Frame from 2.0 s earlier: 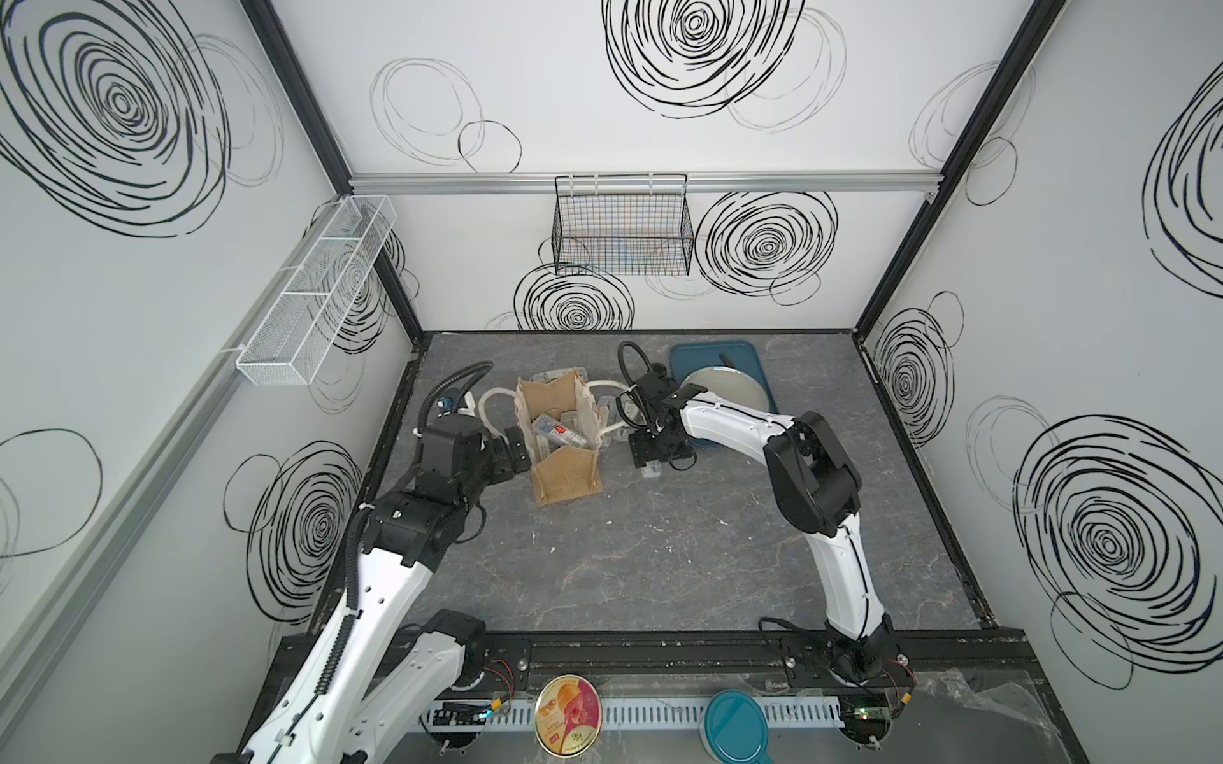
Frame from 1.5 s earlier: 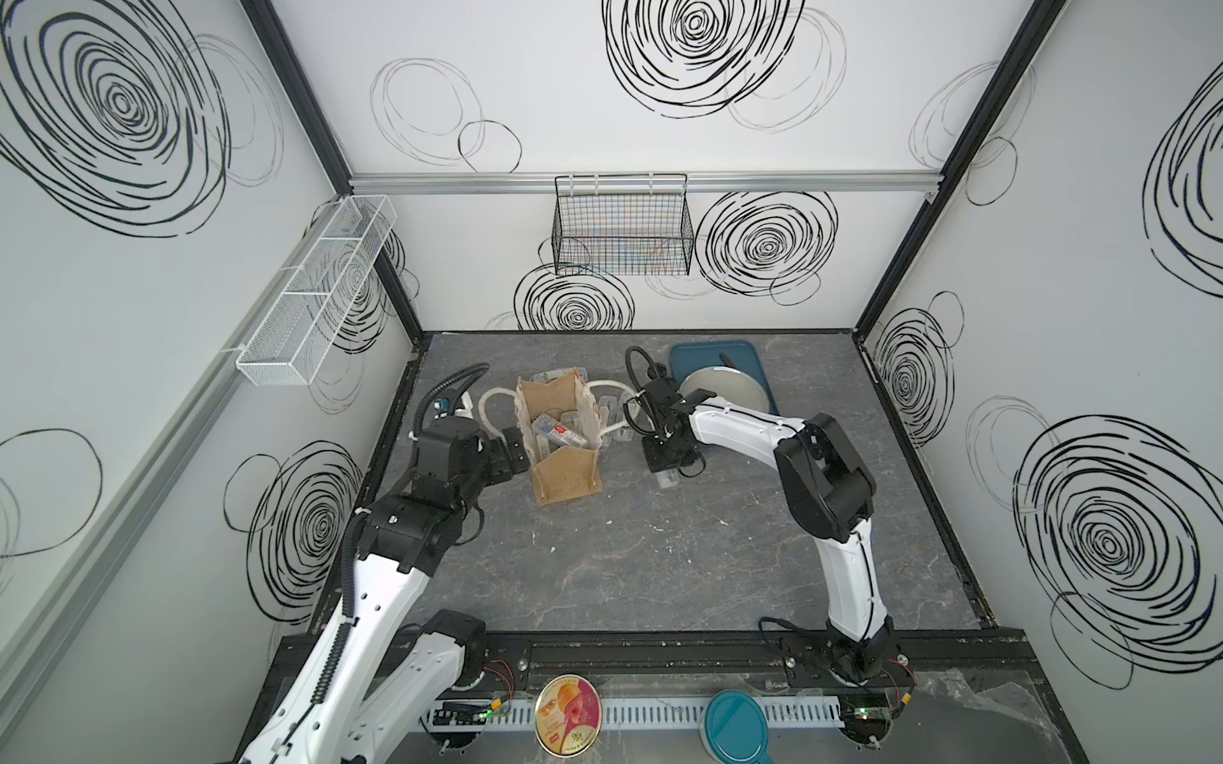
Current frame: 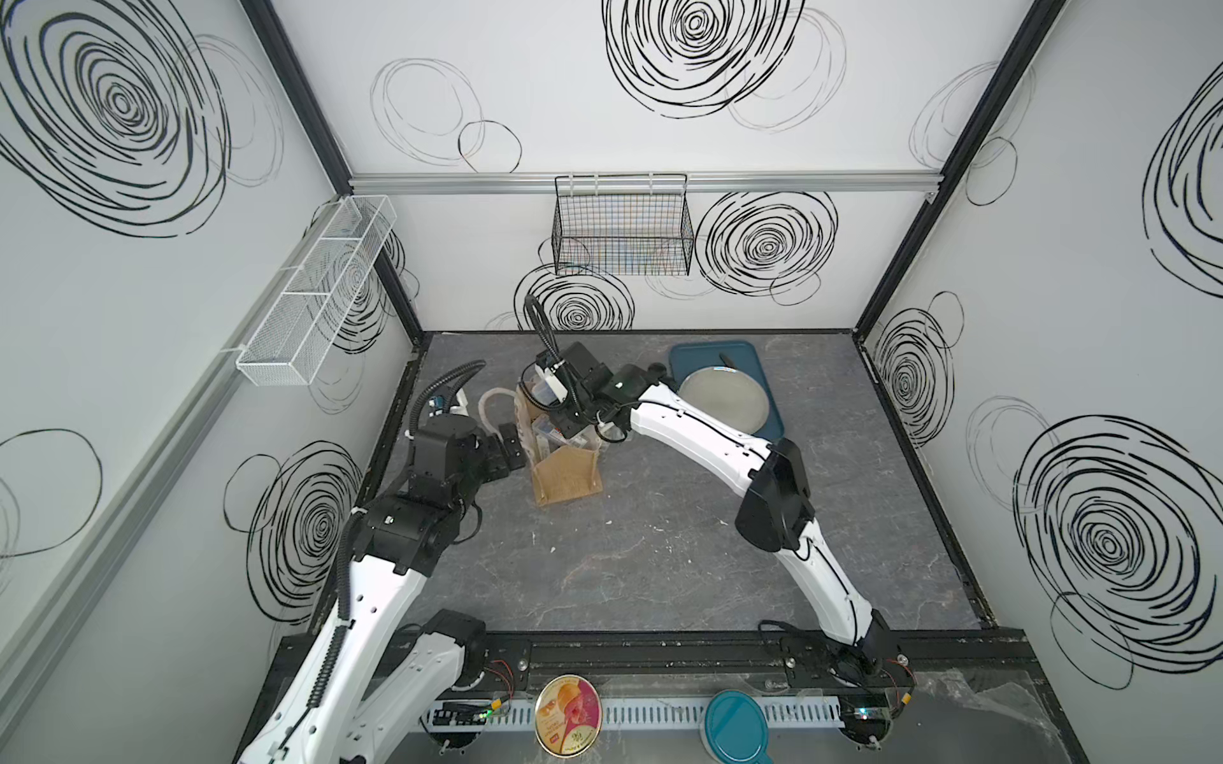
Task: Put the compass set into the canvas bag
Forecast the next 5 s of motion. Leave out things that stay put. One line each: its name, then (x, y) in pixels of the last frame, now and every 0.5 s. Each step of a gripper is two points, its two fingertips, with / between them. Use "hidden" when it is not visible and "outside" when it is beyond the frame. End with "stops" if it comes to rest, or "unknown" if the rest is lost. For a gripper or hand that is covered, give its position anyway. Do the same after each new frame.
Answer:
left gripper: (518, 430)/(526, 462) (524, 428)/(531, 460) (524, 426)/(533, 458) (519, 427)/(528, 458) (513, 426)/(522, 456) (508, 421)/(516, 452) (505, 420)/(513, 451) (494, 423)/(503, 454) stops
right gripper: (550, 416)/(568, 437) (552, 430)/(569, 449) (554, 397)/(569, 424) (629, 418)/(637, 449) (666, 444)/(670, 474) (633, 432)/(635, 460) (610, 419)/(612, 445) (599, 412)/(602, 437) (603, 410)/(607, 433) (611, 418)/(624, 429) (615, 428)/(638, 426)

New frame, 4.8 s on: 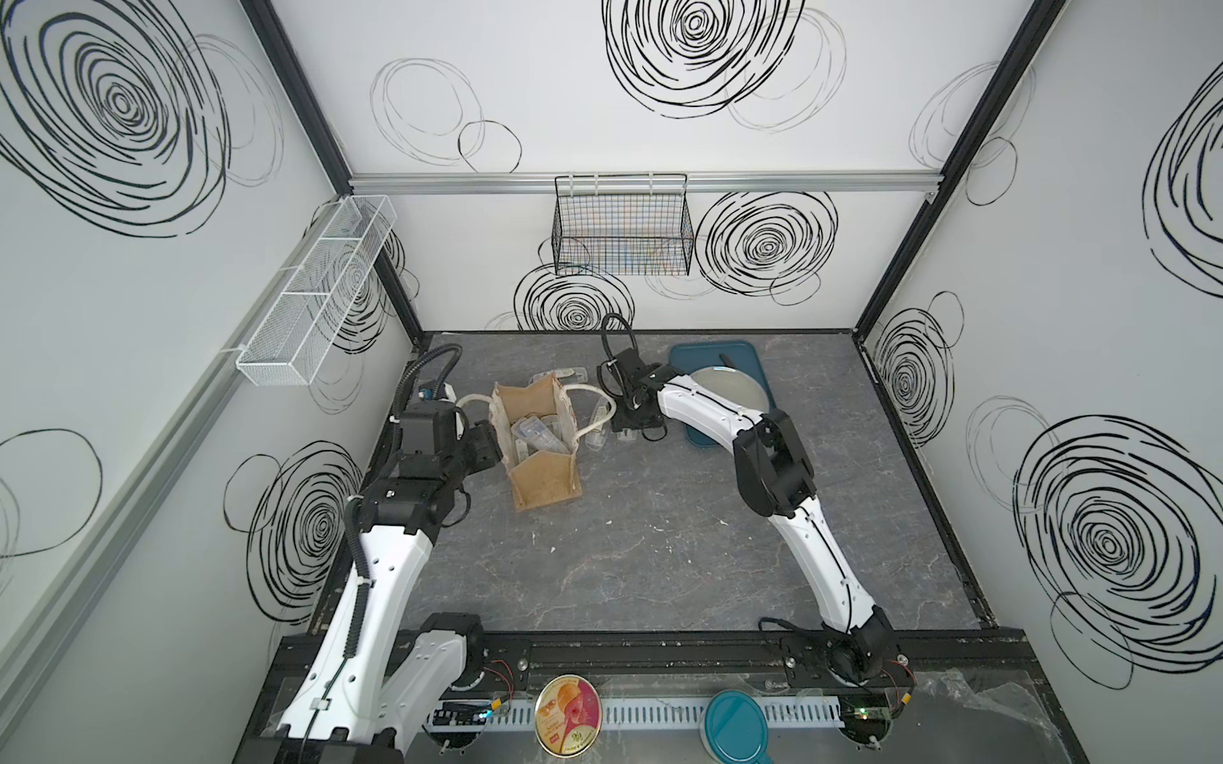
clear compass set case: (625, 418) (630, 426) (648, 457) (657, 447) (580, 374) (535, 420) (541, 430) stops
right gripper: (613, 428)/(636, 426) (618, 433)/(642, 431) (635, 464)/(660, 460) (647, 461)/(671, 462) (578, 409)/(597, 432) (535, 432)/(554, 451) (534, 422)/(552, 446) (593, 402)/(606, 431) (666, 403)/(670, 434) (631, 408)/(631, 435) (609, 406)/(611, 431)

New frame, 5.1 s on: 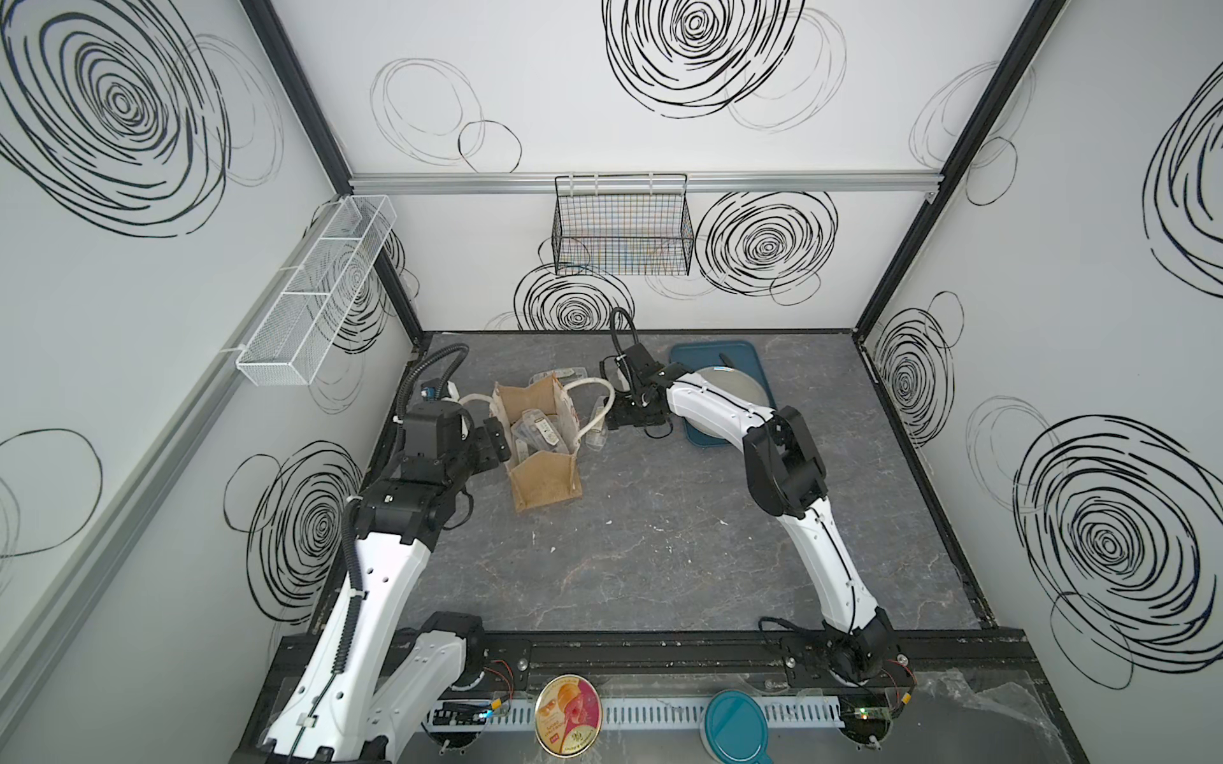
clear compass set case: (598, 420) (598, 420) (598, 420) (597, 420) (599, 420) (611, 420) (617, 422) (646, 463) (657, 445) (594, 359) (527, 418)
right gripper: (606, 405)/(608, 430) (599, 407)/(604, 432) (597, 410)/(604, 435) (591, 417)/(605, 433) (585, 424)/(608, 428) (598, 432)/(621, 428) (605, 435)/(628, 430) (634, 475)/(659, 467) (645, 465)/(670, 463) (592, 399)/(611, 426) (529, 435)/(550, 455)

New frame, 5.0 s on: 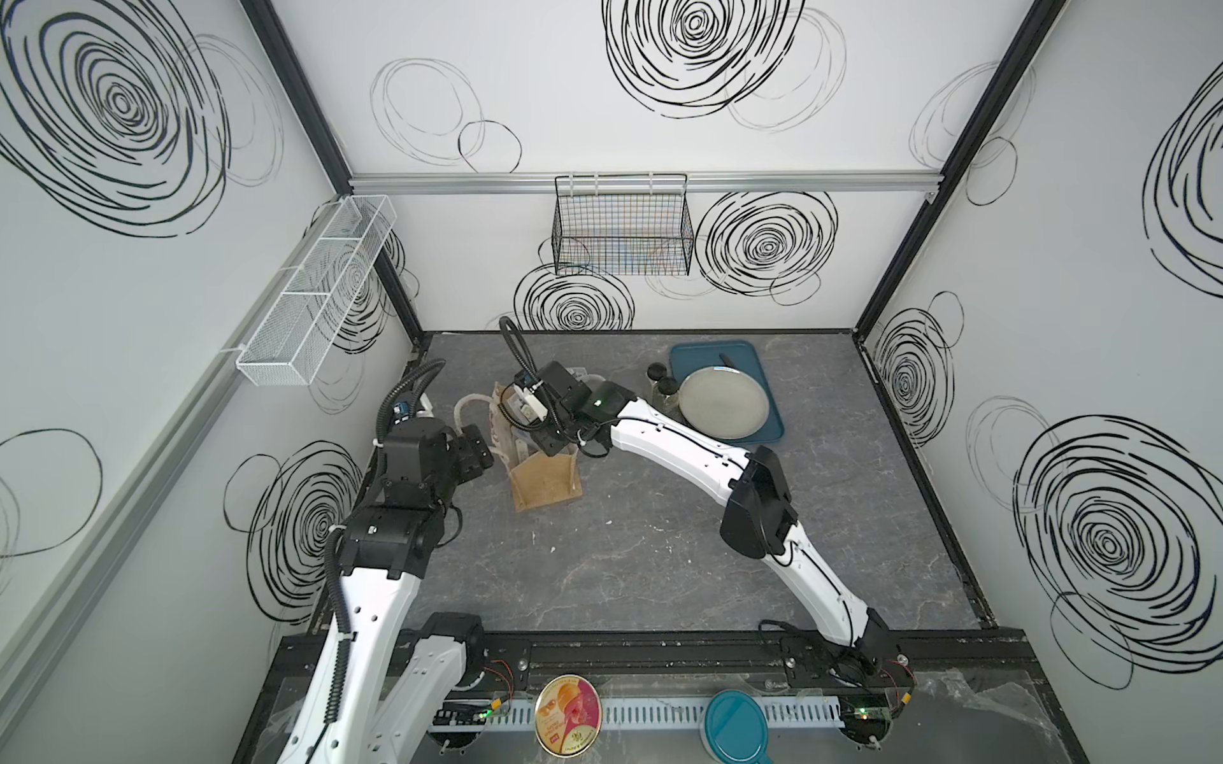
canvas bag: (537, 443) (537, 443) (537, 443) (563, 447) (615, 457) (638, 462) stops
clear compass set case: hidden hidden (539, 435) (562, 441) (610, 452) (633, 456) stops
clear compass set case: hidden hidden (545, 434) (571, 437) (624, 446) (648, 451) stops
clear compass set case: (527, 418) (535, 430) (537, 431) (563, 437) (618, 448) (642, 453) stops
left gripper: (483, 432)/(493, 462) (486, 427)/(495, 459) (481, 419)/(490, 451) (505, 418)/(512, 450) (556, 418)/(557, 452) (571, 408)/(570, 441) (558, 391)/(558, 421) (562, 372)/(562, 400) (587, 355)/(587, 381) stops
right gripper: (529, 435)/(550, 455) (541, 426)/(556, 448) (582, 399)/(586, 423) (620, 399)/(623, 427) (672, 412)/(675, 444) (717, 415)/(719, 449) (755, 410)/(756, 447) (777, 413)/(776, 449) (776, 425)/(771, 460) stops

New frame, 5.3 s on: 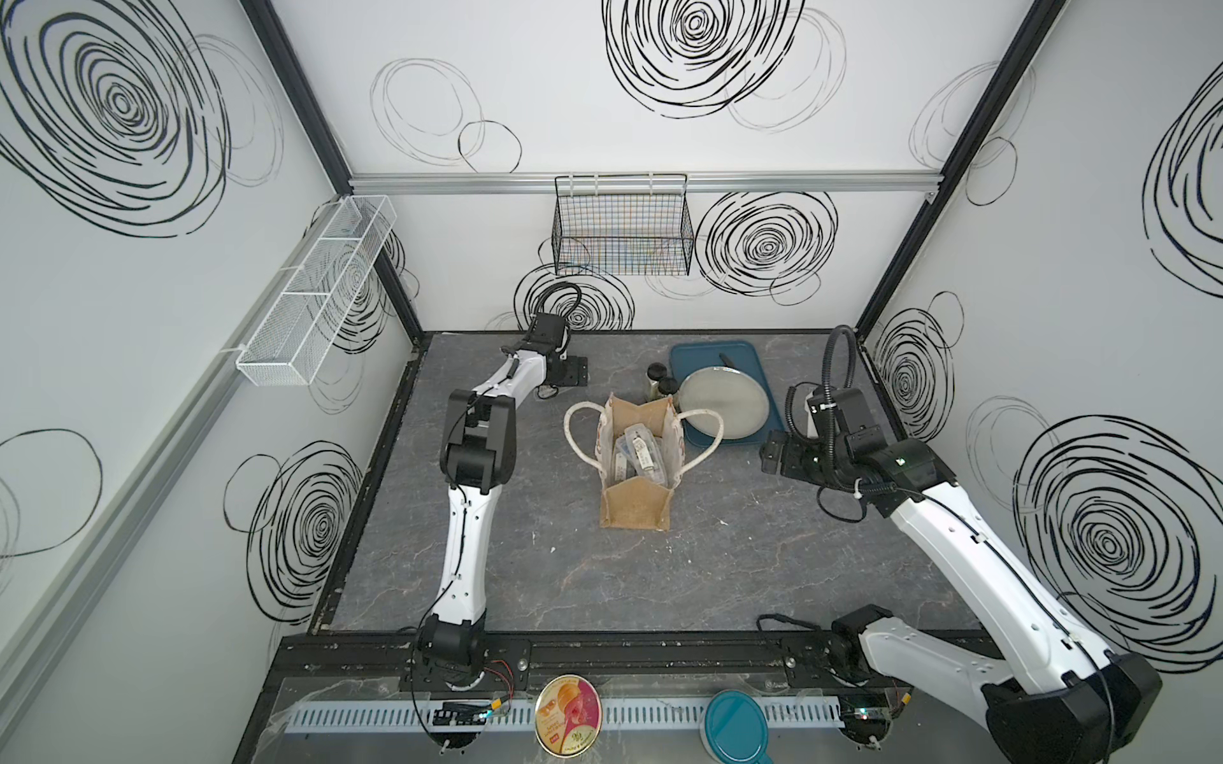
clear compass set case: hidden (562, 388) (566, 389) hidden hidden hidden (555, 393) (554, 387) (592, 377) (620, 414) (620, 444)
left gripper: (587, 359)/(587, 384) (596, 361)/(594, 385) (600, 374)/(596, 398) (596, 380)/(592, 404) (596, 380)/(591, 405) (596, 381)/(590, 406) (582, 383)/(577, 408) (570, 378)/(569, 408) (603, 389)/(598, 423) (632, 416)/(627, 450) (638, 436)/(634, 470)

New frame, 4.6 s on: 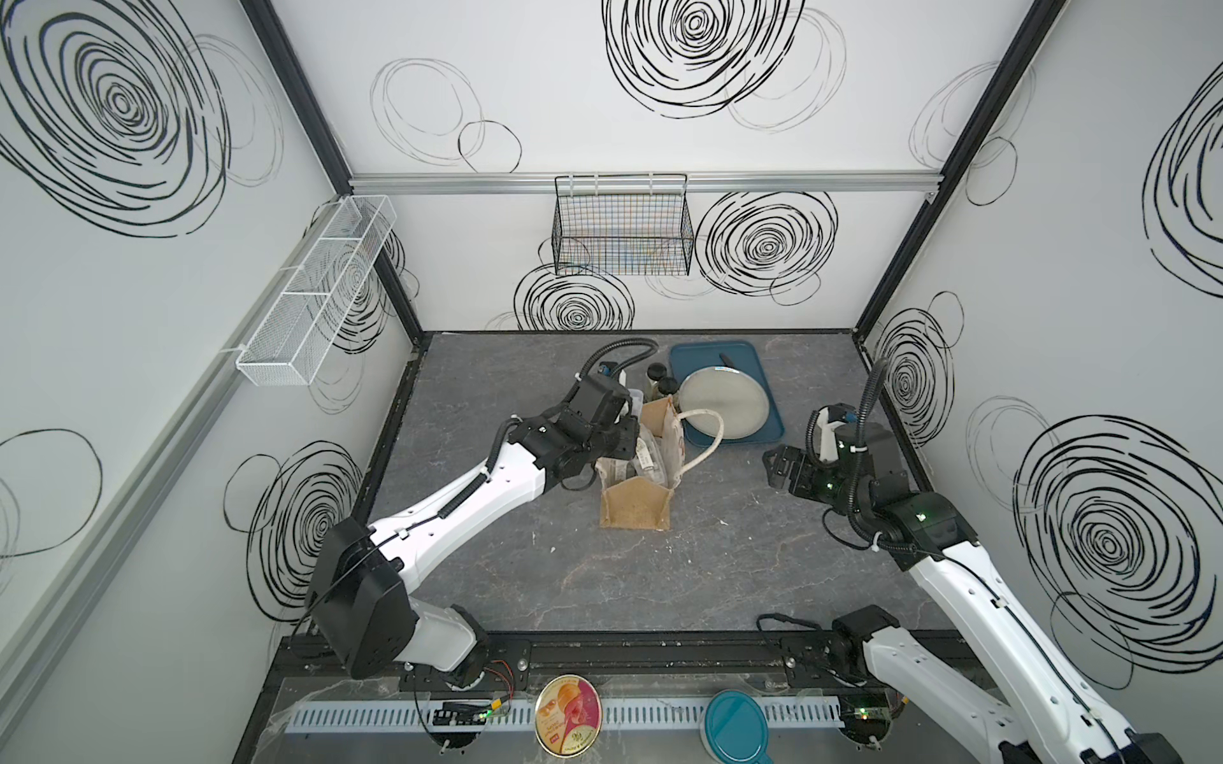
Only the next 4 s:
canvas bag: (638, 462) (638, 462) (638, 462) (638, 462) (634, 462) (615, 463) stops
clear compass set case: hidden hidden (633, 456) (633, 456) (630, 456) (610, 459) (600, 460) stops
clear compass set case: (648, 451) (648, 451) (648, 451) (648, 451) (648, 451) (629, 453) (619, 455) stops
clear compass set case: (646, 453) (646, 453) (646, 453) (646, 453) (644, 453) (625, 455) (615, 456) stops
clear compass set case: (625, 424) (619, 449) (618, 455) (617, 456) (614, 456) (594, 460) (583, 462) stops
left gripper: (638, 422)/(633, 456) (638, 439)/(634, 474) (631, 397)/(628, 434) (593, 414)/(592, 448) (568, 418)/(571, 452) (554, 419)/(558, 453) (526, 406)/(529, 445) (502, 476)/(512, 506) (510, 456)/(520, 485)
right gripper: (764, 453)/(768, 485) (761, 455)/(764, 487) (752, 455)/(755, 486) (724, 447)/(724, 481) (701, 438)/(701, 472) (697, 424)/(698, 460) (762, 409)/(762, 443) (806, 464)/(800, 491) (791, 449)/(785, 479)

